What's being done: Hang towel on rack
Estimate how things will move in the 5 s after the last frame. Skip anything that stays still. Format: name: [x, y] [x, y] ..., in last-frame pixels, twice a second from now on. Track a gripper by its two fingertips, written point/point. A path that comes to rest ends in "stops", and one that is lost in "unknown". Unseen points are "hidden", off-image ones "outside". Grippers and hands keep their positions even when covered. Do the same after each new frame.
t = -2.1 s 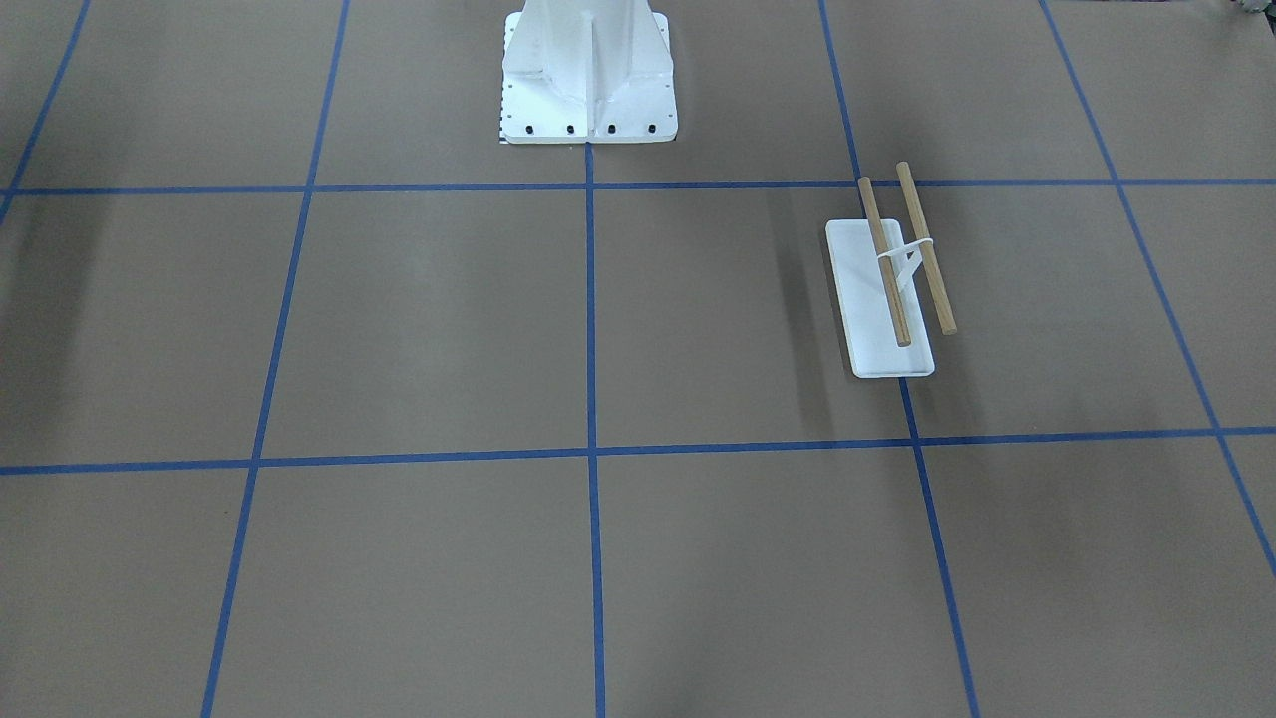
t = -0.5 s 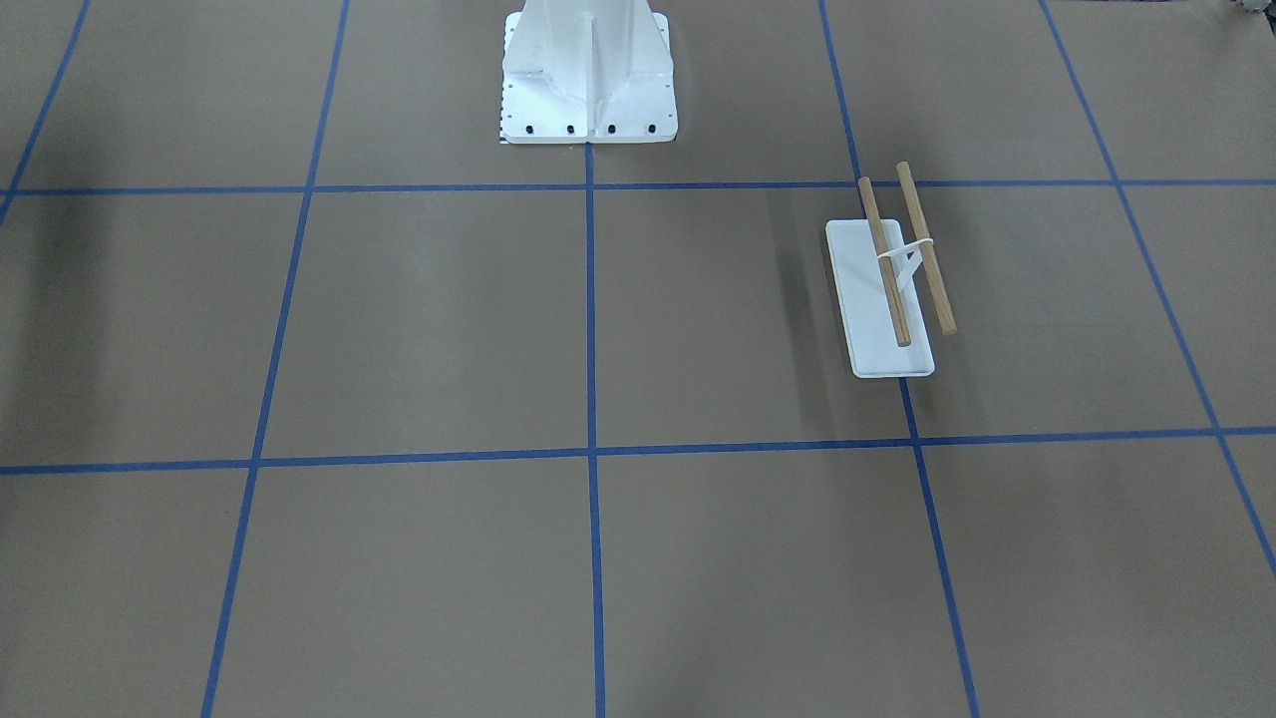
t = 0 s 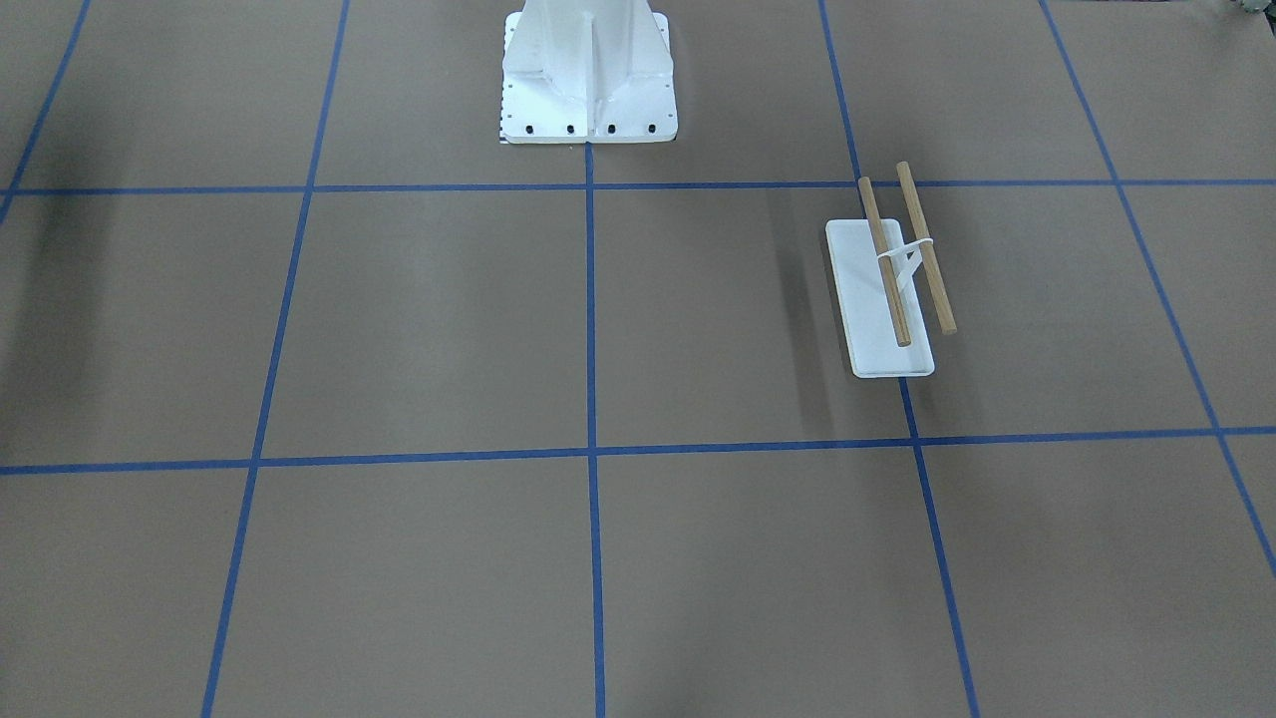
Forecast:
robot's right gripper: outside outside outside outside outside outside outside outside outside outside [38, 418]/[36, 420]

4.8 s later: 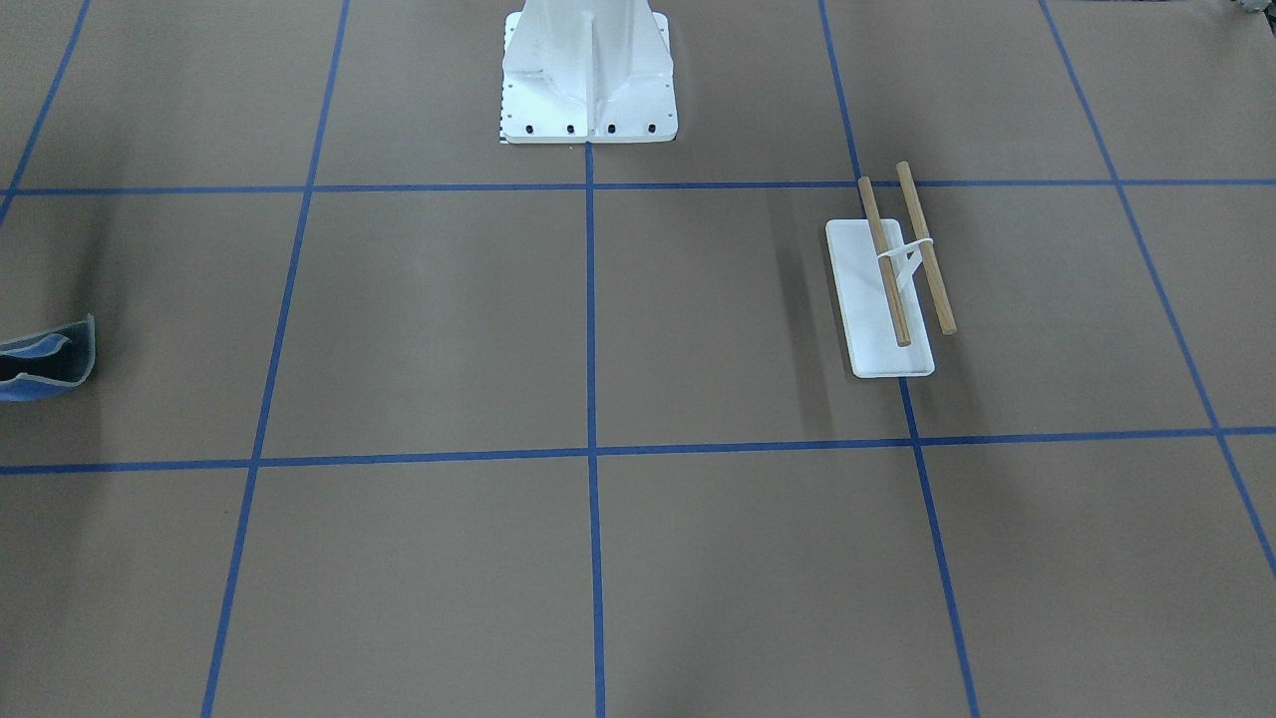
blue towel: [36, 361] [201, 382] [365, 403] [496, 379] [567, 337] [600, 322] [619, 313] [624, 309] [634, 308] [645, 316] [664, 334]
robot's left gripper: outside outside [1218, 287]/[1170, 260] [960, 320]/[916, 313] [790, 314]/[750, 326] [709, 282]/[675, 299] [663, 271]/[638, 285] [655, 273]/[636, 283] [645, 275]/[645, 275] [651, 278]/[651, 278] [679, 279]/[679, 279]
robot's right gripper: [5, 405]/[2, 406] [126, 415]/[124, 417] [321, 393]/[319, 395] [485, 341]/[483, 343] [587, 279]/[584, 281] [622, 264]/[620, 266] [632, 259]/[629, 261] [634, 254]/[632, 255] [634, 252]/[631, 253] [628, 246]/[582, 274] [522, 273]/[431, 324]

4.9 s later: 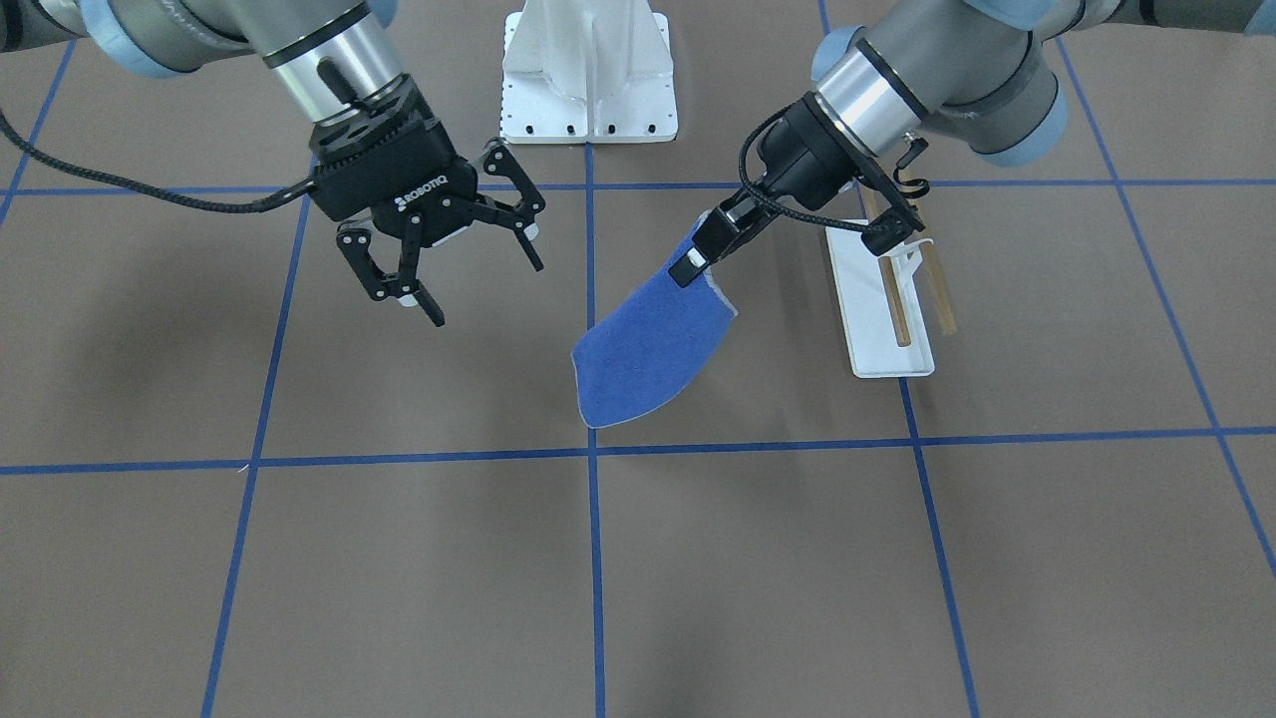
blue towel: [656, 335] [727, 324] [798, 313] [859, 310] [888, 327] [917, 345] [925, 343] [927, 335] stops
robot's left gripper: [675, 282]/[674, 282] [719, 258]/[719, 259] [812, 250]/[812, 250] [861, 226]/[861, 226] [875, 220]/[874, 219] [968, 271]/[967, 270] [1011, 281]/[1010, 280] [1008, 266]/[1008, 265] [992, 252]/[992, 252] [1006, 253]/[993, 239] [1054, 280]/[1005, 231]
robot's right gripper: [538, 266]/[448, 317] [386, 325]/[289, 377] [211, 403]/[100, 454] [108, 420]/outside [86, 424]/outside outside outside outside outside outside outside

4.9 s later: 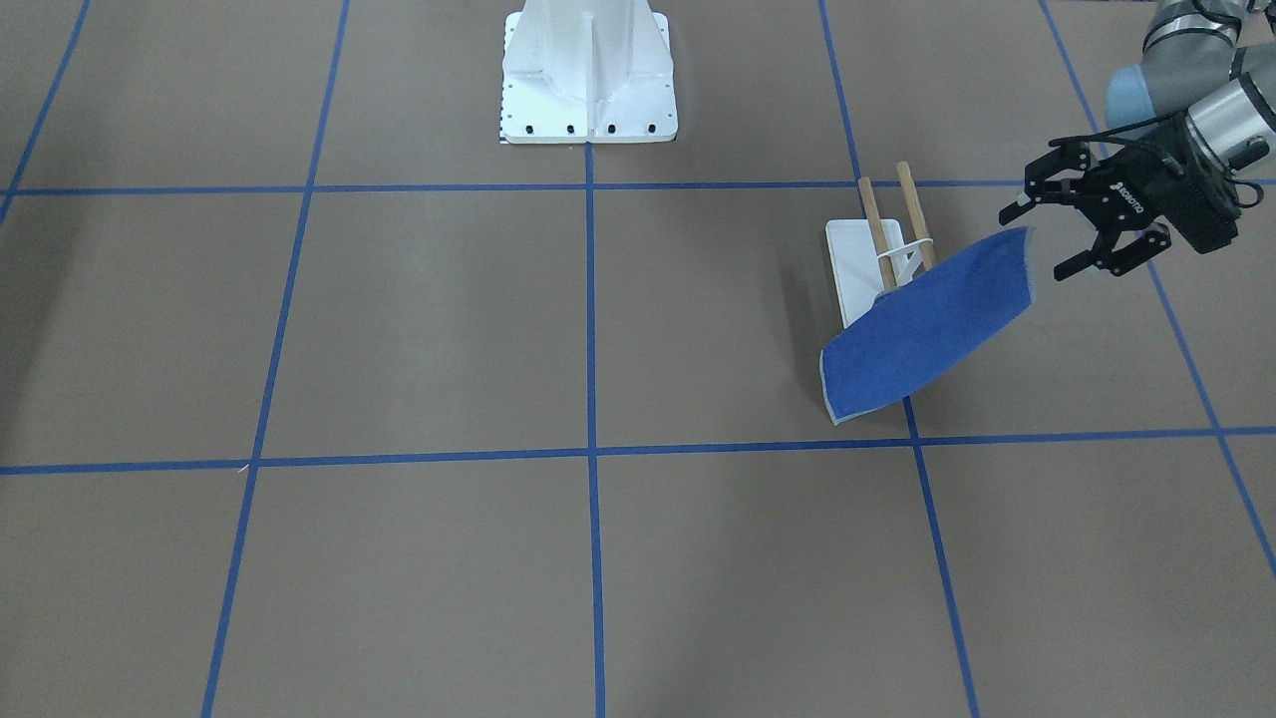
robot's left gripper: [1046, 276]/[1000, 229] [1132, 319]/[1071, 278] outside/[1251, 315] outside outside outside stops

